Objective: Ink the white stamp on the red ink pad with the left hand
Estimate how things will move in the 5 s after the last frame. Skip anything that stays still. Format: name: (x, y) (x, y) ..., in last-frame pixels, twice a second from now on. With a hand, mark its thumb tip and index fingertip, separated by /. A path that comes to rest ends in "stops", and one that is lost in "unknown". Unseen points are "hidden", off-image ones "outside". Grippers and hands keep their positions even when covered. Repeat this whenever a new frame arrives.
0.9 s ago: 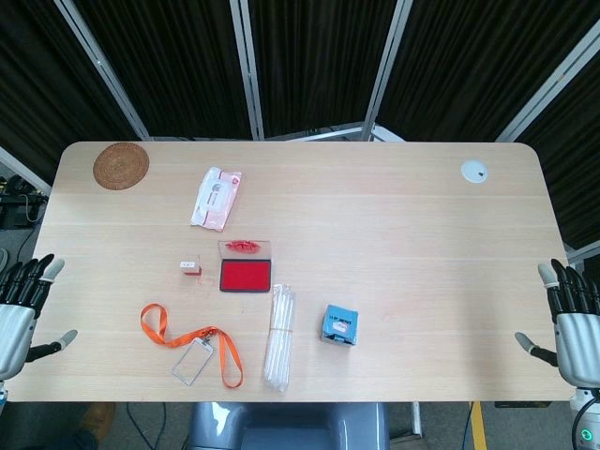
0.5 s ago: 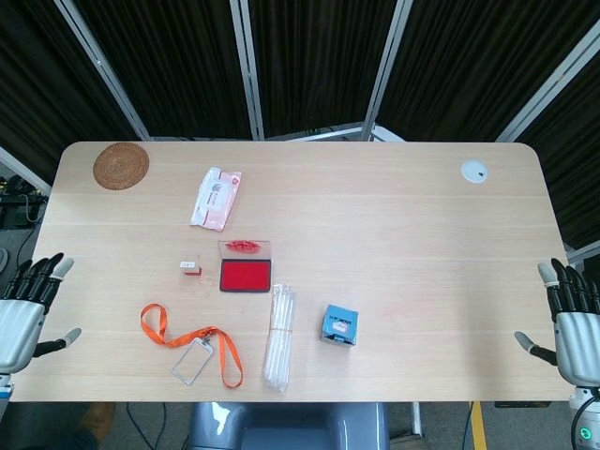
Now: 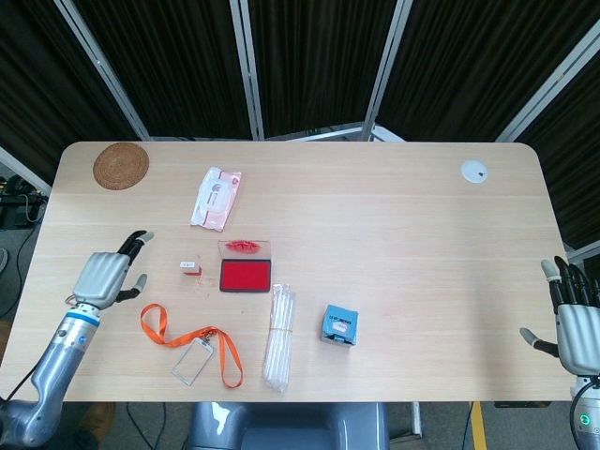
small white stamp with red base: (190, 268) (190, 268) (190, 268) (190, 268) (190, 268) (189, 268) (204, 266) (225, 266) (235, 270) (239, 272) (239, 273)
left robot hand: (144, 276)/(152, 234) (175, 272)/(183, 247) (181, 274)/(188, 250) (187, 275)/(193, 254) (189, 274)/(193, 259) (189, 272)/(191, 260) (202, 270)/(206, 258) (223, 270)/(227, 258) (235, 272)/(238, 260) (240, 275)/(241, 263) (239, 276)/(241, 263)
right robot hand: (522, 330)/(545, 262) (533, 332)/(560, 263) (532, 331)/(557, 263) (531, 330)/(557, 262) (532, 328)/(559, 262) (532, 328)/(560, 262) (533, 327)/(562, 261) (536, 326)/(566, 260) (539, 326)/(569, 260) stops

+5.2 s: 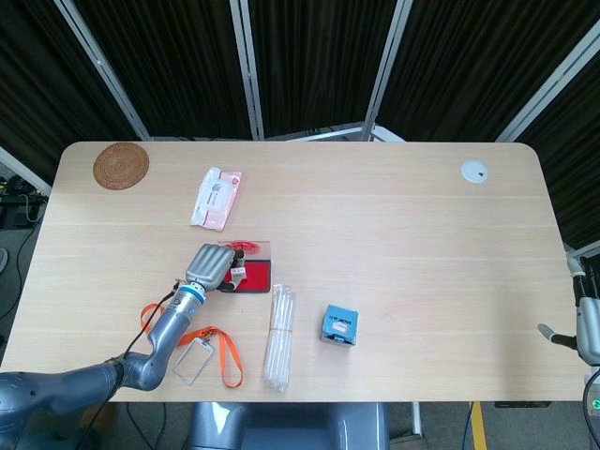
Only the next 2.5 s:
small white stamp with red base: (239, 274) (215, 259) (189, 267) (185, 272) stops
left robot hand: (239, 277)/(241, 263) (215, 263)/(216, 249) (188, 269)/(188, 257) (184, 274)/(184, 263) (183, 279)/(187, 257) (145, 278)/(143, 231)
right robot hand: (540, 325)/(571, 260) (537, 327)/(566, 261) (532, 328)/(559, 261) (532, 329)/(559, 262) (532, 329)/(560, 262) (525, 332)/(550, 264)

